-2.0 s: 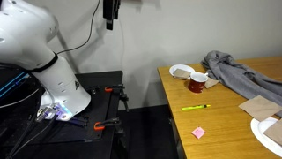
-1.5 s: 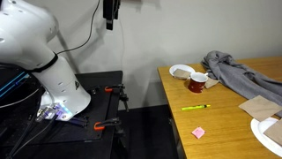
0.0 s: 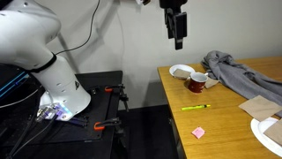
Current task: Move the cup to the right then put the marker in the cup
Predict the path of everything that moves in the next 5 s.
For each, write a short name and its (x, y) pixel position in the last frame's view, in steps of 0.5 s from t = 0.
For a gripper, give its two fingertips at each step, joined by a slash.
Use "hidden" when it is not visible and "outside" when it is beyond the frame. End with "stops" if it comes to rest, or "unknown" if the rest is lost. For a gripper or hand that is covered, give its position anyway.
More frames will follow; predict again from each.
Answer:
gripper: (180, 48)/(172, 38) (204, 54)/(191, 44) (213, 58)/(200, 48) (218, 66)/(206, 55) (219, 73)/(209, 62) (218, 74)/(208, 63) (218, 74)/(208, 63) (216, 74)/(206, 64) (210, 78)/(201, 67) (207, 85)/(199, 74) (206, 86)/(198, 75)

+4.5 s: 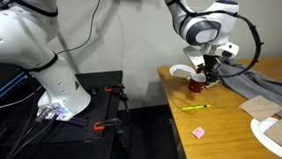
dark red mug: (198, 83) (198, 83) (198, 83) (198, 83) (198, 83) (199, 83) (202, 83) (210, 86) (222, 90) (232, 100) (238, 112)
gripper: (207, 84)/(199, 73) (206, 86)/(198, 75) (206, 87)/(198, 77) (207, 89)/(199, 78) (205, 88)/(201, 83) (204, 86)/(203, 85) (205, 87)/(205, 86) (215, 90)/(214, 89) (227, 94)/(226, 93) (236, 104)/(235, 103) (242, 118)/(241, 116)

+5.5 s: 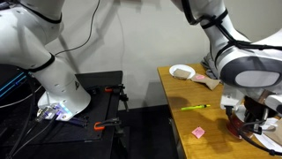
dark red mug: (244, 124) (245, 134) (246, 139) stops
gripper: (246, 131)/(245, 129) (244, 143)/(244, 141) (244, 146)/(244, 144) (246, 149)/(248, 139) (248, 146)/(252, 127) (247, 130)/(250, 113) (234, 102)/(230, 86) (219, 89)/(211, 76) (211, 90)/(201, 78) (208, 97)/(197, 85) (205, 104)/(194, 91)

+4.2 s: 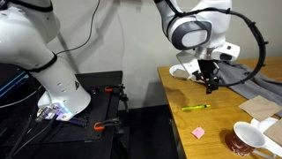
yellow marker: (196, 107) (196, 107) (196, 107) (196, 107) (196, 107) (196, 107) (196, 108) (197, 108) (201, 102) (209, 91) (214, 84)
gripper: (209, 92)/(199, 80) (207, 100)/(196, 88) (205, 106)/(195, 93) (209, 108)/(198, 96) (208, 111)/(197, 99) (207, 111)/(198, 101) (205, 112)/(198, 104) (202, 109)/(200, 107) (207, 104)/(205, 102) (215, 91)/(213, 89) (223, 82)/(220, 80)

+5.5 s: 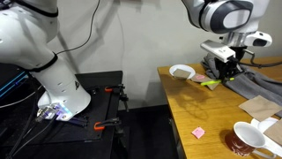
yellow marker: (217, 82) (226, 87) (237, 91) (248, 93) (260, 94) (265, 93) (266, 95) (266, 104) (267, 113) (266, 123) (263, 128)
gripper: (224, 82)/(221, 80) (233, 88)/(230, 86) (243, 92)/(242, 90) (259, 94)/(259, 92) (271, 94)/(273, 92) (278, 93)/(280, 92) (271, 91)/(277, 91) (270, 97)/(277, 98) (270, 114)/(277, 115) (269, 122)/(276, 123) (266, 128)/(272, 128)

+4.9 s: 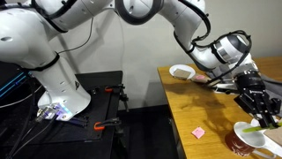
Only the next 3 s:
yellow marker: (264, 127) (257, 130) (258, 140) (259, 143) stops
gripper: (266, 127)/(272, 128) (259, 131)/(267, 131) (250, 127)/(272, 130) (254, 121)/(280, 124) (273, 105)/outside outside outside

